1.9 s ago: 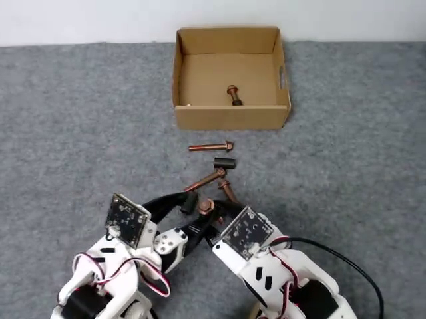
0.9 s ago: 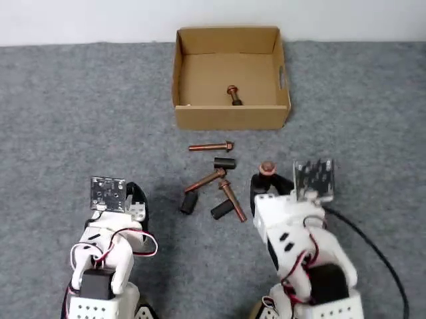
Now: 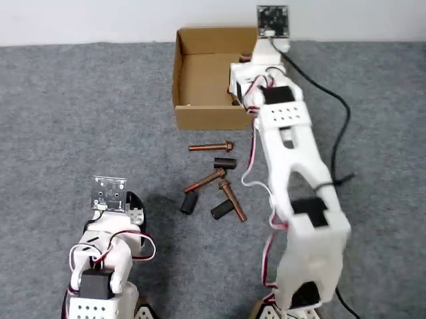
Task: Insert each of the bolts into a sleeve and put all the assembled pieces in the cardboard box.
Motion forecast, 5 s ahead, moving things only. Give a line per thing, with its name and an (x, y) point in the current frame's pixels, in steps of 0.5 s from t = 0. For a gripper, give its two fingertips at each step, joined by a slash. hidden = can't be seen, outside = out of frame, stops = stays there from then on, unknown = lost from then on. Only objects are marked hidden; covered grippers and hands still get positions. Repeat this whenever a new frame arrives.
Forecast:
copper bolt with black sleeve: (236, 101) (232, 103) (229, 104) (229, 106) hidden hidden (229, 106) (229, 106) hidden (229, 106) (229, 106)
copper bolt: (246, 67) hidden hidden hidden hidden (246, 104) (246, 104) (246, 104) hidden (246, 104) (246, 104)
black sleeve: (246, 68) hidden hidden hidden hidden (248, 110) (248, 110) hidden hidden hidden hidden
black sleeve: (224, 163) (224, 163) (224, 163) (224, 163) (224, 163) (224, 163) (224, 163) (228, 164) (234, 156) (255, 140) (273, 167)
right gripper: (240, 73)/(253, 70) (240, 95)/(254, 93) (238, 110)/(253, 108) (226, 128)/(243, 122) (214, 160)/(230, 150) (216, 170)/(230, 159) (216, 170)/(230, 159) (222, 168)/(234, 160) (226, 158)/(238, 152) (248, 137)/(262, 136) (265, 164)/(279, 166)

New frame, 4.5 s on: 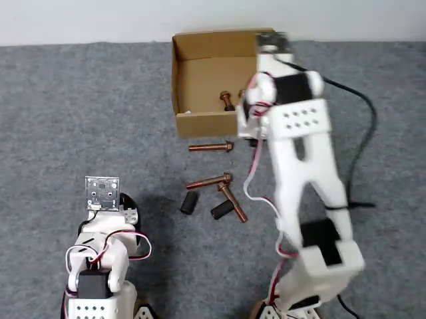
copper bolt: (210, 181) (210, 181) (210, 181) (210, 181) (210, 181) (210, 181) (210, 181) (210, 181) (211, 181) (214, 172) (215, 157)
black sleeve: (255, 140) (273, 167) (291, 193) (305, 214) stops
left gripper: (119, 195)/(122, 195) (125, 190)/(132, 190) (131, 185)/(141, 185) (138, 180)/(150, 181) (155, 176)/(163, 179) (179, 177)/(191, 184) (195, 175)/(205, 185) (207, 174)/(215, 185) (213, 174)/(219, 182) (219, 165)/(223, 172) (217, 148)/(224, 153)
right gripper: (248, 137)/(262, 136) (265, 164)/(279, 166) (282, 191)/(297, 196) (295, 213)/(311, 219) stops

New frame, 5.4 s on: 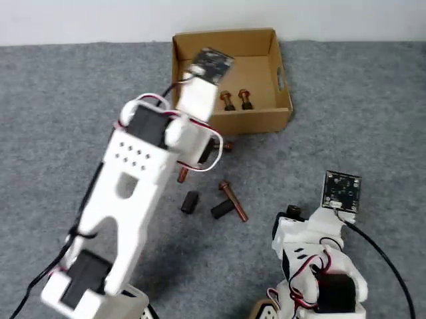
copper bolt: (190, 157) (180, 156) (172, 157) (166, 163) (165, 171) (175, 181) (178, 184) (178, 189) (189, 197) (196, 207) (203, 207)
black sleeve: (293, 213) (269, 210) (242, 212) (215, 219) (203, 218) (199, 214) (198, 214) (198, 214) (199, 214) (200, 213) (204, 211)
left gripper: (189, 144)/(198, 147) (175, 146)/(187, 147) (164, 148)/(177, 149) (154, 153)/(169, 152) (151, 163)/(166, 160) (162, 173)/(176, 170) (166, 176)/(181, 174) (168, 181)/(181, 181) (179, 191)/(196, 195) (179, 197)/(201, 205) (165, 189)/(185, 194)
right gripper: (283, 214)/(300, 219) (260, 212)/(276, 213) (233, 216)/(248, 212) (207, 223)/(220, 215) (195, 223)/(208, 213) (191, 218)/(204, 208) (191, 217)/(204, 206) (191, 218)/(204, 206) (193, 219)/(205, 205) (193, 218)/(205, 205) (196, 215)/(210, 202)

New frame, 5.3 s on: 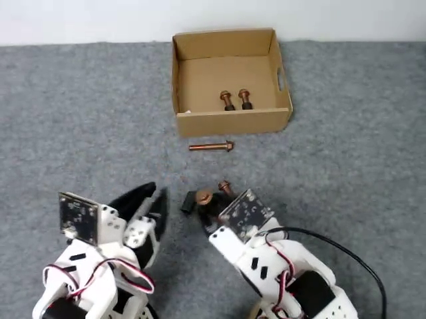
copper bolt: (210, 205) (238, 192) (266, 182) (260, 134) (238, 76) (220, 90) (210, 98) hidden hidden hidden (214, 104)
black sleeve: (210, 208) (239, 196) (266, 187) (260, 136) (239, 77) hidden hidden hidden hidden hidden (214, 106)
left gripper: (154, 185)/(166, 188) (134, 187)/(139, 188) (126, 198)/(130, 199) (126, 203)/(129, 203) (117, 203)/(120, 204) (116, 203)/(119, 204) (111, 202)/(114, 203) (102, 202)/(106, 202) stops
right gripper: (202, 211)/(216, 198) (229, 196)/(245, 189) (257, 185)/(274, 184) (252, 140)/(267, 138) (232, 81)/(246, 78) (216, 96)/(229, 91) (205, 108)/(218, 100) (200, 119)/(217, 109) (191, 150)/(209, 143) (182, 181)/(202, 176) (178, 201)/(197, 198)

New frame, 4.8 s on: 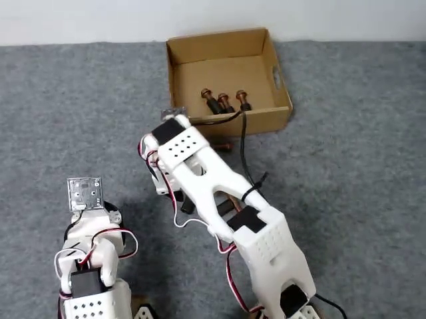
black sleeve: (189, 203) (189, 203) (186, 204) (225, 192) (264, 180) hidden (307, 203) stops
left gripper: (102, 202)/(106, 202) (102, 202)/(106, 202) (102, 202)/(106, 202) (102, 202)/(106, 202) (102, 202)/(106, 202) (108, 202)/(112, 202) (122, 201)/(126, 202) (144, 190)/(148, 192) (168, 171)/(174, 175) (193, 152)/(199, 161) (210, 143)/(214, 155)
right gripper: (177, 199)/(197, 197) (180, 202)/(196, 200) (179, 203)/(193, 201) (218, 189)/(232, 189) (256, 174)/(271, 177) (287, 189)/(301, 195) (297, 197)/(313, 203) stops

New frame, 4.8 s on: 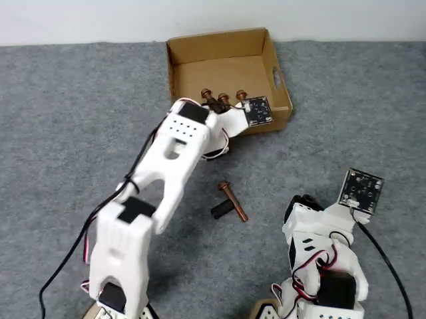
copper bolt: (212, 147) (212, 147) hidden hidden hidden hidden (176, 150) (170, 176) (187, 191) (192, 196) (203, 215)
black sleeve: (307, 202) (307, 202) (307, 202) (306, 202) (304, 202) (296, 202) (261, 208) (218, 227) (211, 223) stops
left gripper: (206, 144)/(212, 156) (215, 141)/(217, 154) (220, 140)/(223, 150) (222, 137)/(225, 144) (211, 132)/(217, 139) (195, 128)/(205, 133) (170, 139)/(183, 141) (159, 165)/(172, 167) (175, 180)/(188, 180) (181, 186)/(194, 185) (189, 204)/(206, 212)
right gripper: (298, 197)/(315, 203) (298, 197)/(315, 203) (298, 197)/(315, 203) (297, 197)/(314, 203) (294, 197)/(312, 203) (286, 197)/(304, 202) (251, 206)/(269, 205) (208, 229)/(224, 220) (199, 224)/(215, 213) stops

